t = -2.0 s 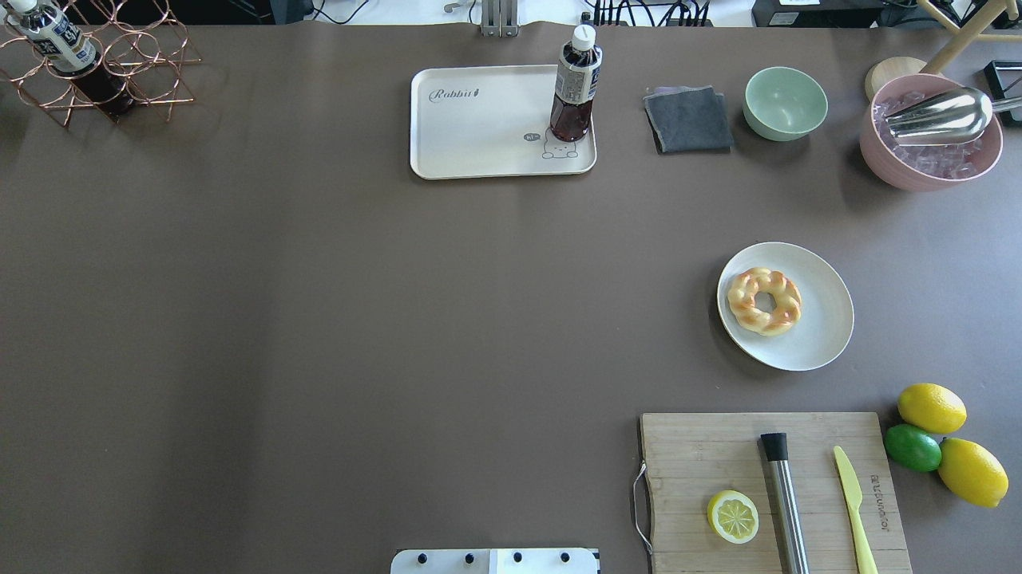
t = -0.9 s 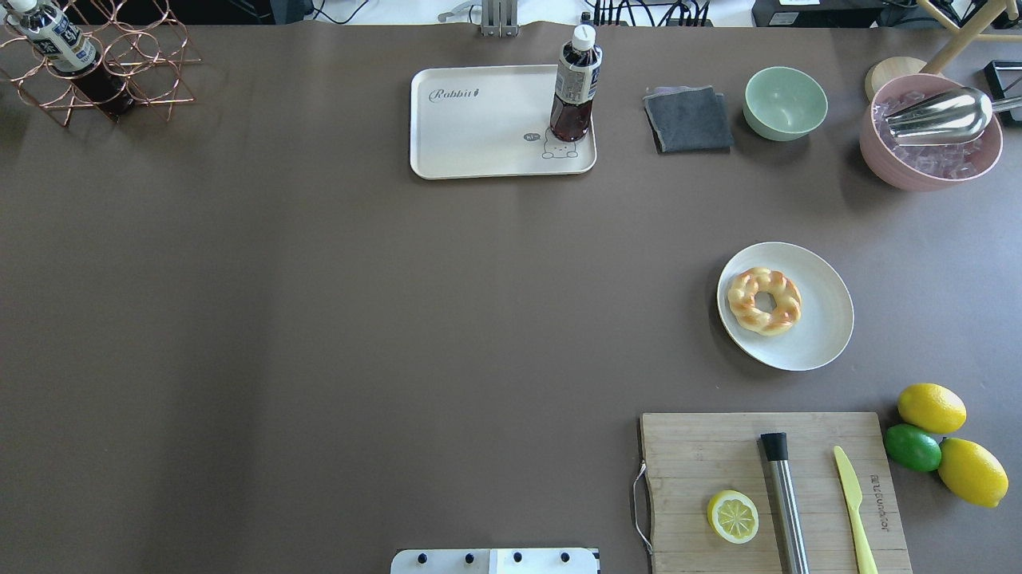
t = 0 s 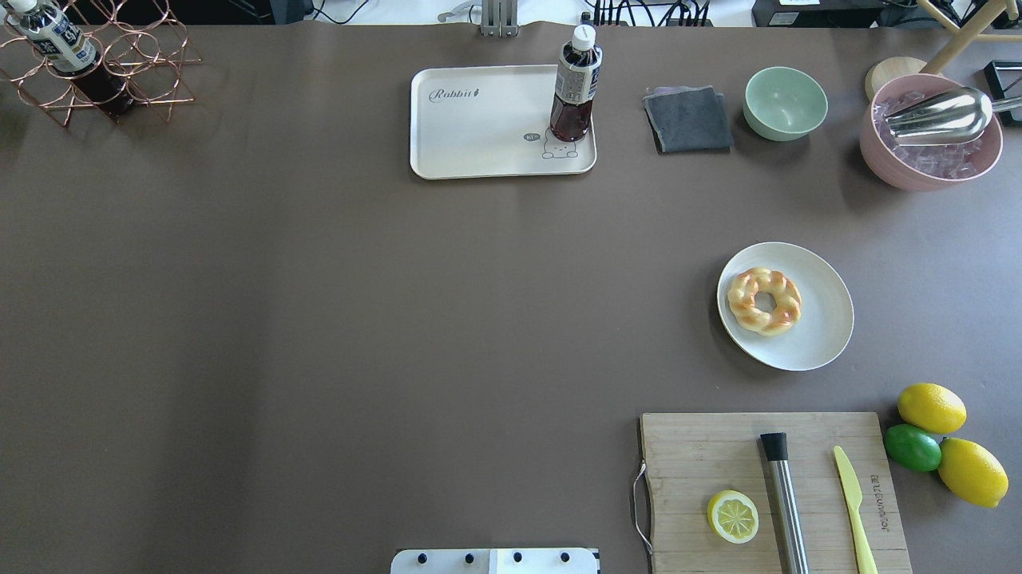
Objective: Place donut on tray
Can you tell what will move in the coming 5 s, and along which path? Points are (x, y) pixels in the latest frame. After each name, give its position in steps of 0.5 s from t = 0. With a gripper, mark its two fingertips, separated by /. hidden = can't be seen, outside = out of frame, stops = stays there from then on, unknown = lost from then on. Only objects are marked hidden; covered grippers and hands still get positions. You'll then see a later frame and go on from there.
white round plate: (786, 306) (786, 306) (786, 306) (786, 306) (786, 306) (786, 306) (786, 306) (773, 300) (750, 289) (707, 266) (642, 240)
golden twisted donut: (765, 301) (765, 301) (765, 301) (765, 301) (765, 301) (765, 301) (765, 301) (752, 295) (729, 284) (686, 259) (623, 232)
right gripper: outside outside outside (985, 235)/(995, 224) (914, 243)/(923, 231) (845, 267)/(852, 256) (829, 283)/(835, 273) (815, 285)/(820, 277) (803, 274)/(806, 270) (765, 256)/(768, 253) (707, 239)/(710, 235)

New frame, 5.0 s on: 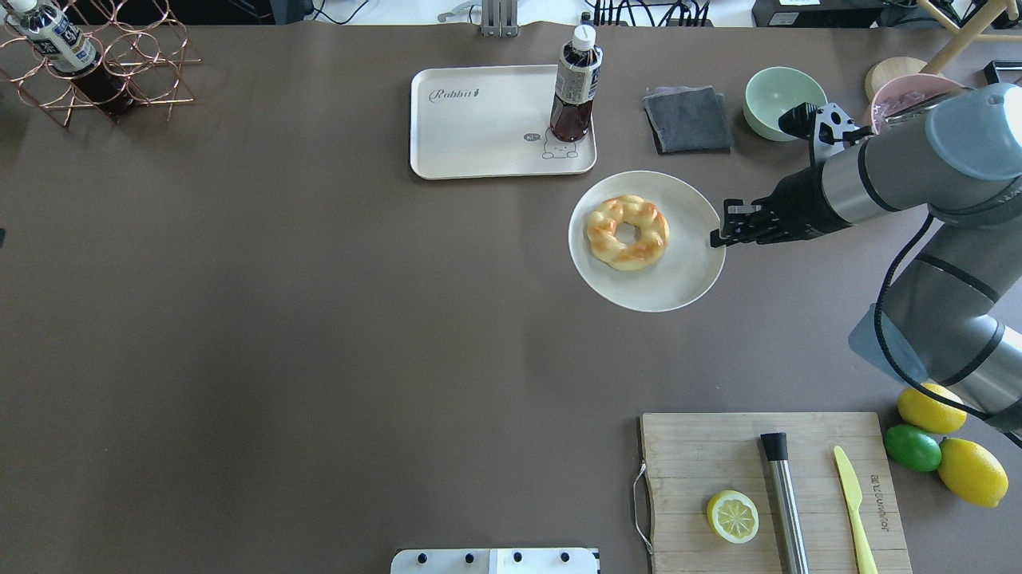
white round plate: (647, 241) (574, 233) (538, 243) (520, 253) (510, 269) (507, 283) (503, 285) (500, 281) (503, 278) (499, 273) (485, 231)
golden twisted donut: (628, 233) (558, 222) (522, 232) (504, 240) (493, 257) (490, 270) (487, 273) (484, 268) (485, 265) (484, 261) (471, 222)
left gripper: (3, 236)/(0, 242) (189, 234)/(186, 241) (361, 258)/(358, 262) (426, 266)/(426, 255) (444, 262)/(448, 248) (441, 265)/(445, 251) (442, 276)/(445, 263) (436, 285)/(439, 271) (429, 287)/(433, 277) (424, 283)/(425, 278) (415, 242)/(416, 238)
right gripper: (711, 239)/(714, 236) (644, 232)/(645, 227) (608, 244)/(608, 239) (592, 254)/(592, 249) (584, 270)/(584, 265) (584, 284)/(583, 280) (580, 286)/(580, 281) (577, 282)/(577, 277) (578, 279)/(578, 274) (578, 275)/(578, 269) (590, 258)/(591, 245)

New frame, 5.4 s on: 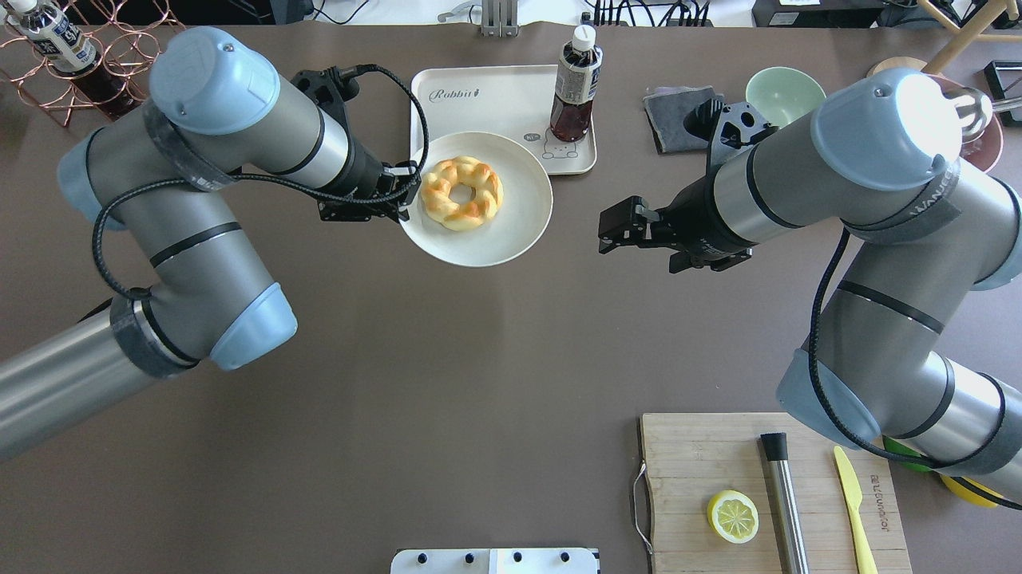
white round plate: (474, 199) (456, 125) (458, 102) (468, 103) (479, 108) stops
golden twisted donut: (462, 193) (444, 124) (447, 102) (457, 104) (469, 111) stops
left gripper: (409, 212)/(409, 207) (403, 146)/(403, 141) (412, 129)/(412, 124) (416, 133)/(416, 128) (414, 140)/(415, 135) (296, 142)/(296, 141) (175, 144)/(173, 147) outside outside outside outside
right gripper: (599, 246)/(600, 226) (643, 260)/(643, 243) (669, 271)/(668, 256) (680, 273)/(678, 259) (685, 271)/(683, 257) (754, 238)/(755, 225) (824, 205)/(829, 192) outside outside outside outside

